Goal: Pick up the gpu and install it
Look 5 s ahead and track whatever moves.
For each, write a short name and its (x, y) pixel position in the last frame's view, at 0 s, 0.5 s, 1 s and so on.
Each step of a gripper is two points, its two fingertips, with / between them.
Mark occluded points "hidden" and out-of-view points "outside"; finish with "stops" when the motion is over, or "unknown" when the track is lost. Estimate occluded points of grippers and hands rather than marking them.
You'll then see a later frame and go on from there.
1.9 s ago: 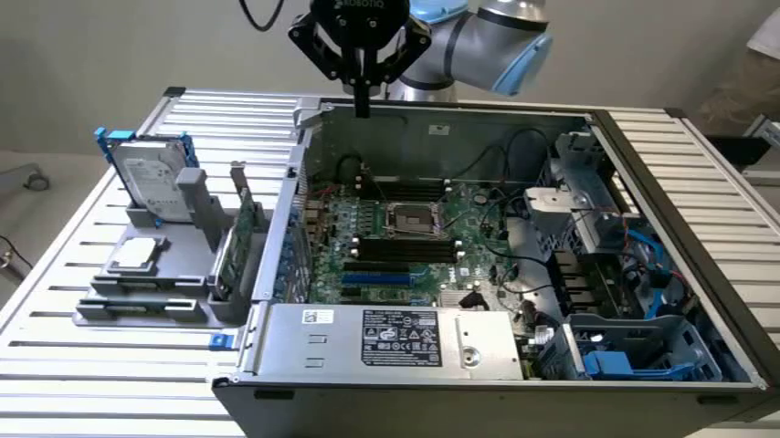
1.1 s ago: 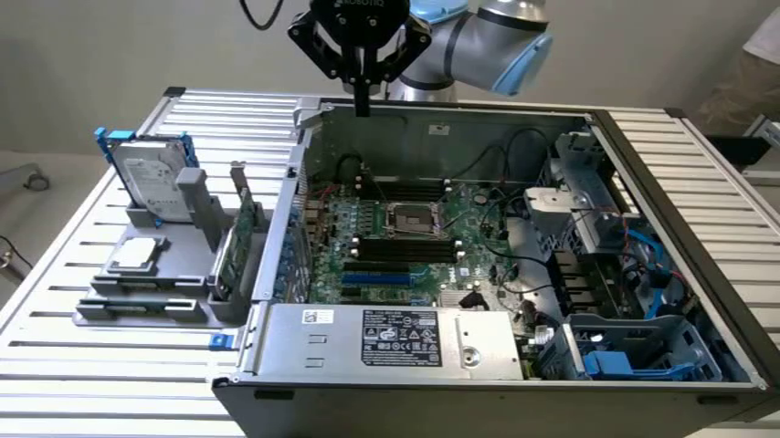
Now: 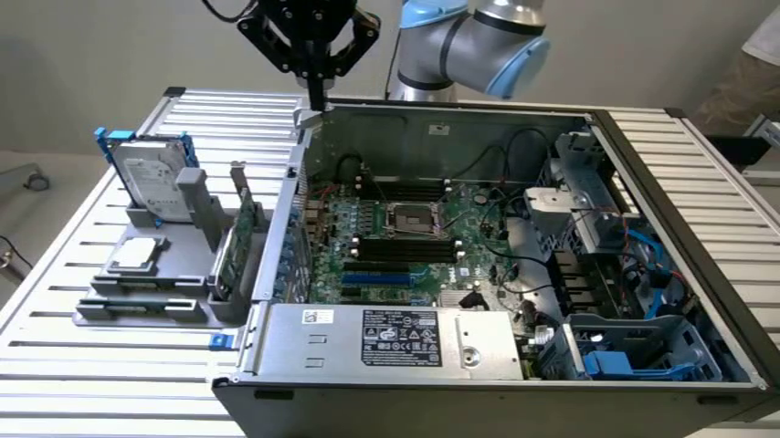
gripper: (318, 106)/(318, 106) (298, 107)/(297, 107) (277, 111)/(277, 111) (257, 115)/(257, 115) (237, 120)/(237, 120) (224, 126)/(224, 126) (220, 128)/(219, 128) (217, 131)/(216, 131) (215, 134)/(215, 134) stops

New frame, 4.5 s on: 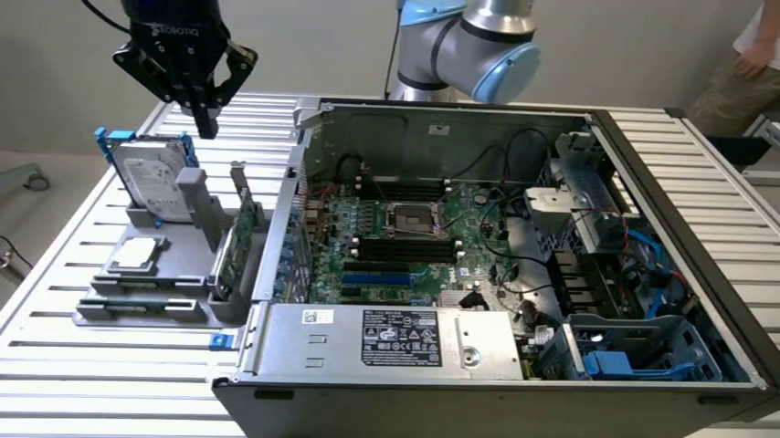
gripper: (210, 135)/(210, 135) (210, 135)/(210, 135) (210, 135)/(210, 135) (212, 135)/(208, 135) (222, 136)/(198, 135) (221, 139)/(190, 138) (215, 146)/(185, 145) (212, 163)/(182, 162) (211, 180)/(180, 179) (225, 188)/(194, 187) (232, 193)/(202, 193)

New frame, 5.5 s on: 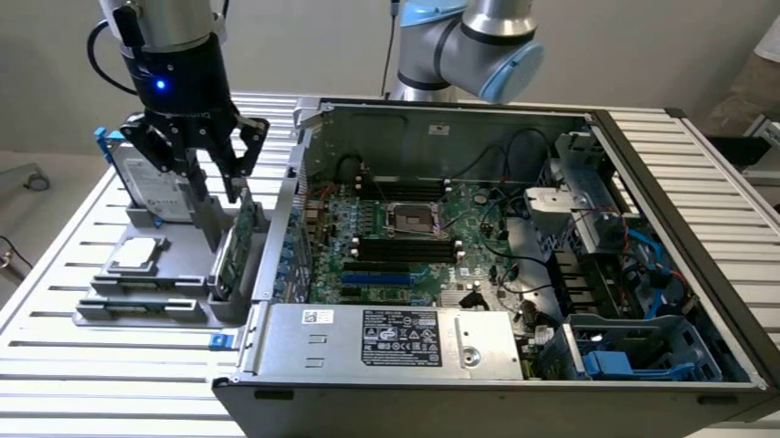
gripper: (234, 198)/(205, 198) (236, 202)/(207, 201) (233, 205)/(205, 204) (235, 209)/(207, 208) (236, 213)/(209, 213) (237, 218)/(210, 218) (237, 223)/(210, 223) (238, 228)/(211, 228) (239, 233)/(213, 233) (241, 238)/(215, 239) (243, 239)/(217, 239)

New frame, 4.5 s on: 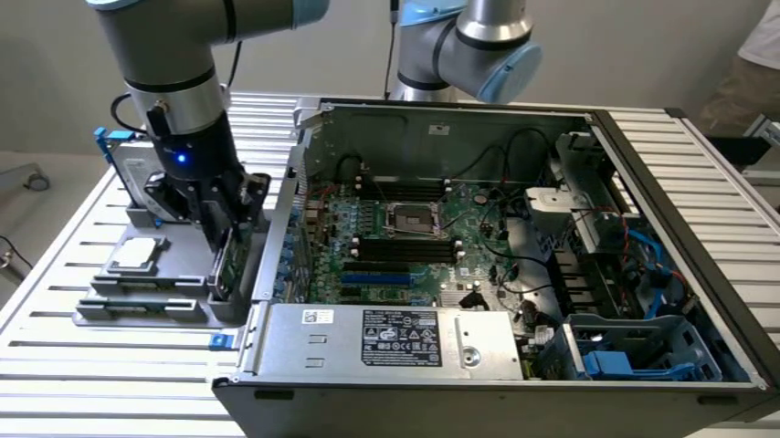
gripper: (241, 238)/(215, 239) (243, 239)/(217, 239) (243, 239)/(217, 239) (243, 239)/(218, 239) (243, 239)/(217, 239) (240, 239)/(223, 239) (238, 239)/(225, 239) (238, 239)/(225, 239) (238, 239)/(225, 239) (236, 233)/(223, 233) (233, 224)/(220, 224)

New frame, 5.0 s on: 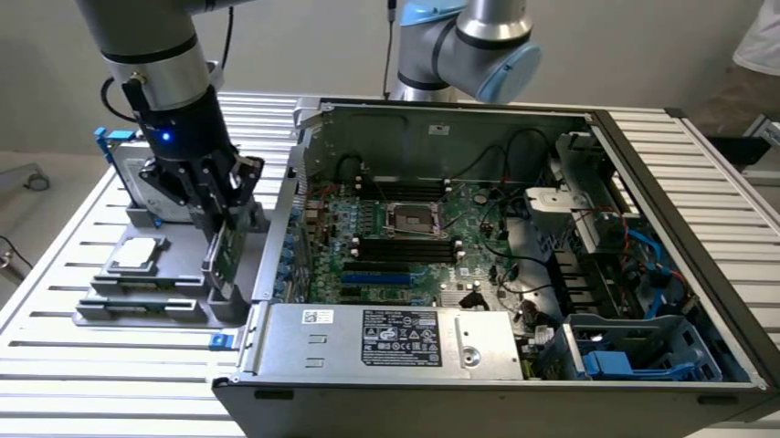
green graphics card: (229, 230) (225, 221) (221, 211) (218, 202) (214, 192) (210, 180) (217, 168) (233, 157) (253, 146) (273, 141) (293, 140)
gripper: (233, 224)/(220, 224) (229, 214)/(216, 214) (225, 203)/(212, 203) (221, 191)/(207, 191) (217, 178)/(203, 178) (214, 164)/(199, 164) (221, 149)/(205, 149) (239, 137)/(224, 137) (259, 124)/(243, 124) (280, 112)/(263, 112) (301, 108)/(285, 108)

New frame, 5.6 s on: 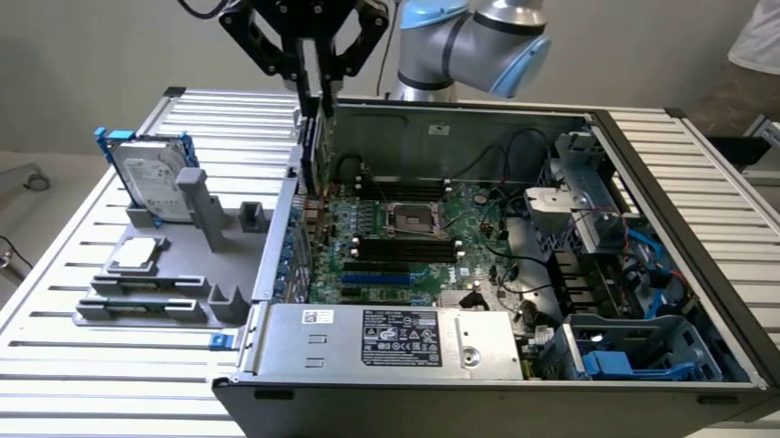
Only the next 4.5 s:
green graphics card: (317, 139) (340, 143) (364, 149) (389, 156) (411, 162) (431, 168) stops
gripper: (328, 111)/(311, 111) (350, 115)/(333, 115) (373, 122)/(356, 122) (395, 130)/(379, 130) (418, 137)/(402, 137) (438, 142)/(422, 142) stops

